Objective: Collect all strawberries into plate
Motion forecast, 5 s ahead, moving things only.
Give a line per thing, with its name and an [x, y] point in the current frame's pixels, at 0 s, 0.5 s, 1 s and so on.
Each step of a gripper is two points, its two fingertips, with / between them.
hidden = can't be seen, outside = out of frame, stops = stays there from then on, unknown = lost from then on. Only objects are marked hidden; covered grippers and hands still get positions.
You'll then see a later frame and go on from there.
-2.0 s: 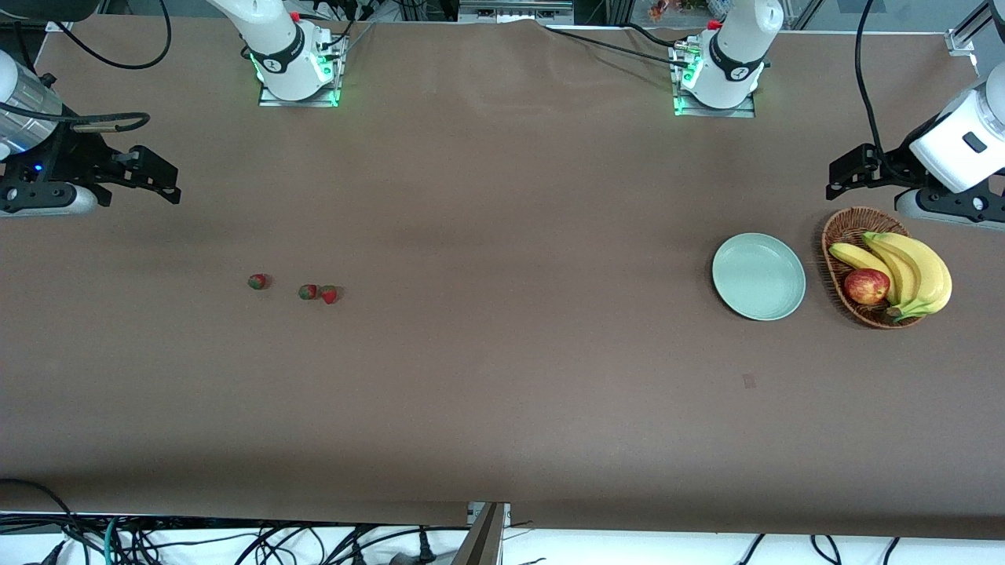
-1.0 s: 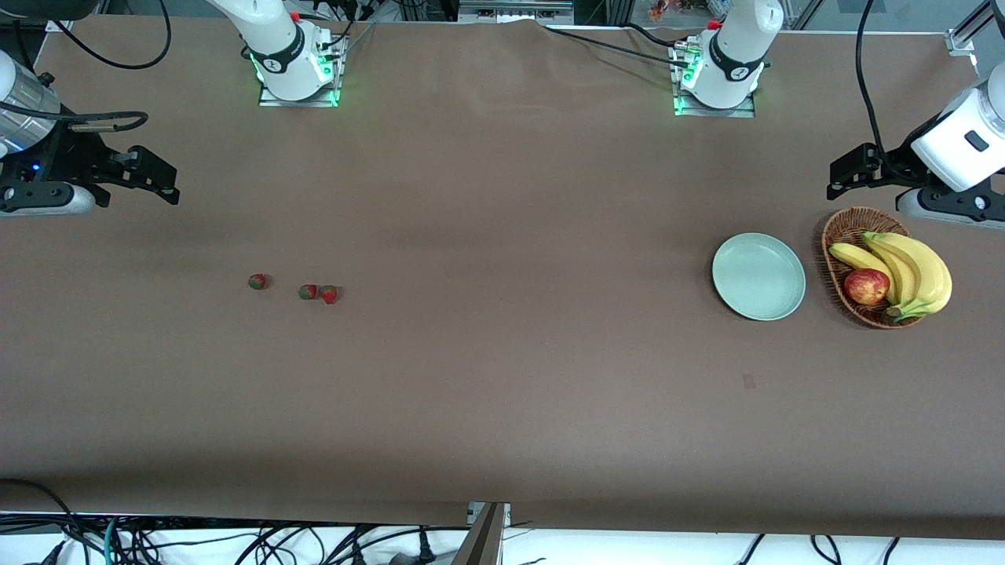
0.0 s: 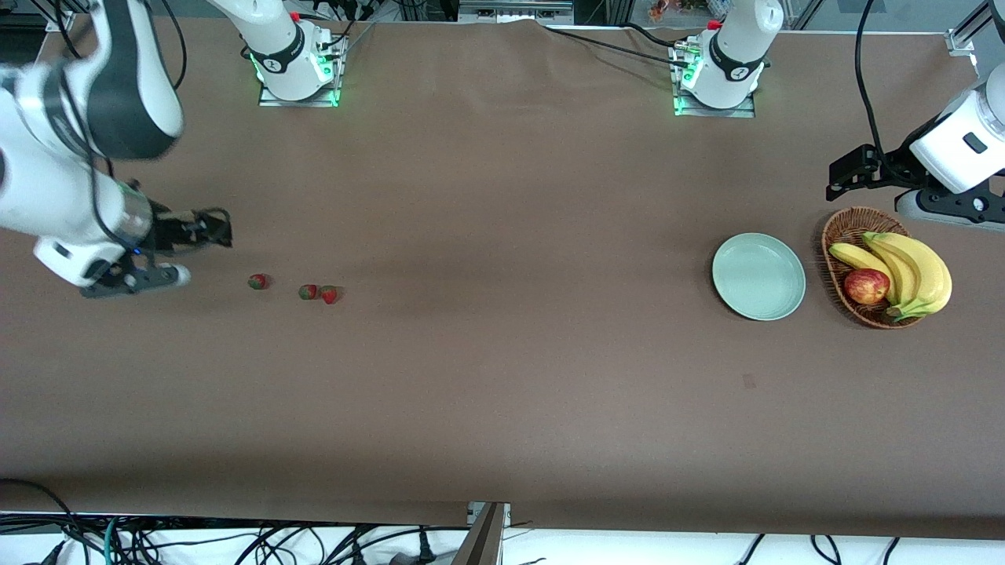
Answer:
strawberry: [259, 282] hidden hidden hidden hidden hidden hidden hidden [598, 243] [607, 262] [608, 264]
robot's left gripper: [829, 195]/[892, 205] [829, 195]/[892, 205] [829, 195]/[892, 205] [829, 195]/[892, 205] [829, 195]/[892, 205] [829, 195]/[892, 205] [829, 196]/[891, 205] [826, 202]/[887, 211] [817, 216]/[877, 225] [798, 236]/[854, 244] [747, 248]/[798, 256]
robot's right gripper: [171, 248]/[224, 240] [213, 290]/[255, 284] [221, 286]/[260, 283] [238, 283]/[270, 279] [250, 283]/[263, 281] [266, 287]/[280, 283] [403, 282]/[418, 281] [550, 255]/[564, 256] [584, 242]/[599, 244] [573, 253]/[604, 258] [457, 292]/[493, 295]

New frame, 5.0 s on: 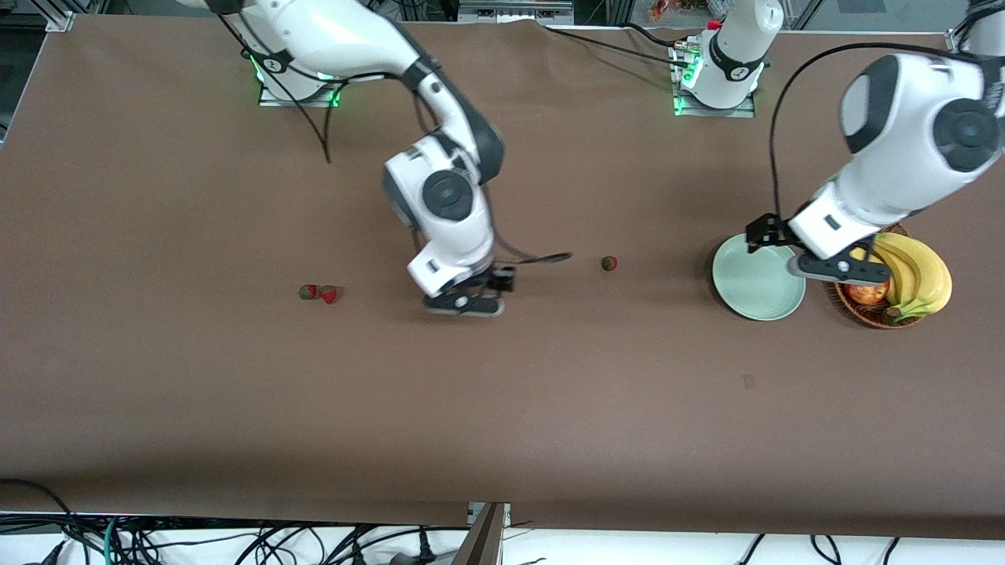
strawberry: [328, 293] hidden hidden [328, 293] [328, 293] [328, 293] [328, 293] [340, 297] [394, 300] [496, 288] [593, 273]
robot's left gripper: [747, 248]/[798, 256] [636, 246]/[682, 249] [604, 262]/[646, 264] [592, 259]/[631, 263] [591, 262]/[627, 265] [601, 266]/[614, 267] [621, 276]/[636, 276] [701, 288]/[716, 290] [768, 286]/[783, 288] [766, 280]/[781, 282] [763, 278]/[803, 285]
robot's right gripper: [457, 292]/[493, 295] [333, 317]/[370, 313] [311, 297]/[342, 293] [311, 290]/[339, 287] [314, 291]/[339, 288] [316, 292]/[339, 290] [320, 292]/[336, 290] [324, 293]/[338, 292] [379, 298]/[393, 297] [495, 289]/[509, 292] [601, 259]/[612, 263]

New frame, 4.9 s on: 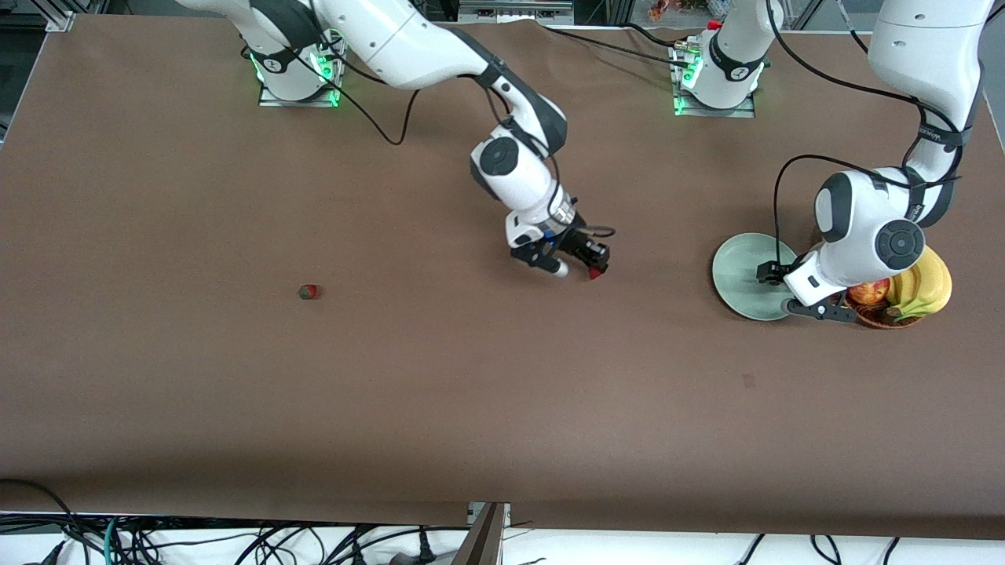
robot's left gripper: [762, 279]/[798, 285] [779, 274]/[823, 281] [750, 276]/[795, 279] [696, 274]/[740, 273] [612, 268]/[655, 265] [578, 286]/[619, 284] [570, 288]/[609, 285] [582, 288]/[597, 287] [597, 282]/[612, 280] [719, 284]/[736, 285] [784, 283]/[800, 286]
robot's right gripper: [592, 265]/[604, 269] [609, 252]/[624, 257] [559, 271]/[586, 281] [427, 301]/[463, 305] [305, 311]/[342, 306] [287, 297]/[320, 292] [295, 294]/[317, 291] [306, 298]/[320, 296] [353, 296]/[368, 295] [436, 279]/[450, 282] [554, 267]/[566, 271]

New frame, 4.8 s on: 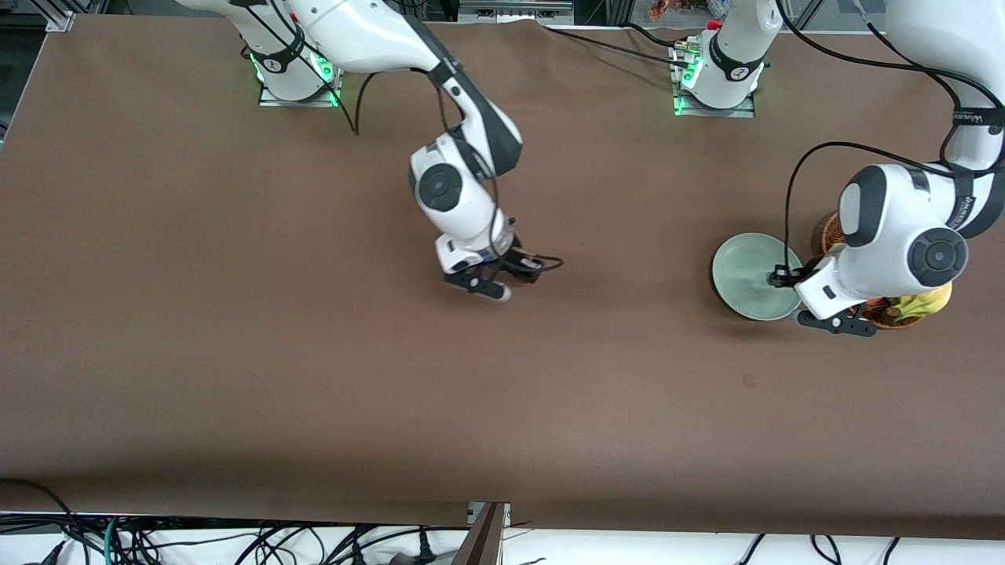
robot's left gripper: [778, 282]/[794, 285] [767, 289]/[782, 292] [760, 289]/[788, 295] [753, 282]/[797, 289] [661, 264]/[705, 264] [592, 260]/[632, 251] [569, 263]/[606, 250] [557, 255]/[592, 243] [564, 254]/[579, 249] [570, 267]/[582, 262] [646, 272]/[660, 269]
robot's right gripper: [521, 275]/[534, 279] [594, 246]/[606, 250] [579, 257]/[602, 266] [494, 271]/[531, 283] [397, 286]/[442, 299] [316, 243]/[368, 251] [214, 212]/[268, 215] [163, 197]/[220, 195] [154, 201]/[213, 198] [134, 206]/[196, 203] [138, 211]/[199, 209]

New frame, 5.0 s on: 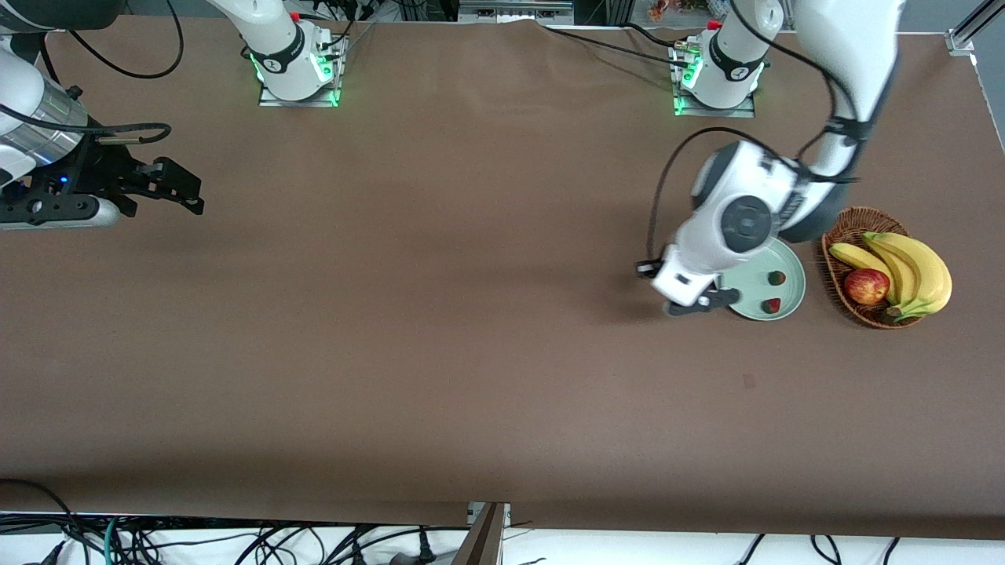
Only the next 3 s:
robot's left gripper: [646, 272]/[660, 269] [758, 277]/[773, 278] [756, 281]/[771, 282] [761, 279]/[800, 284] [800, 248]/[852, 255] [813, 219]/[873, 231] [827, 198]/[890, 210]

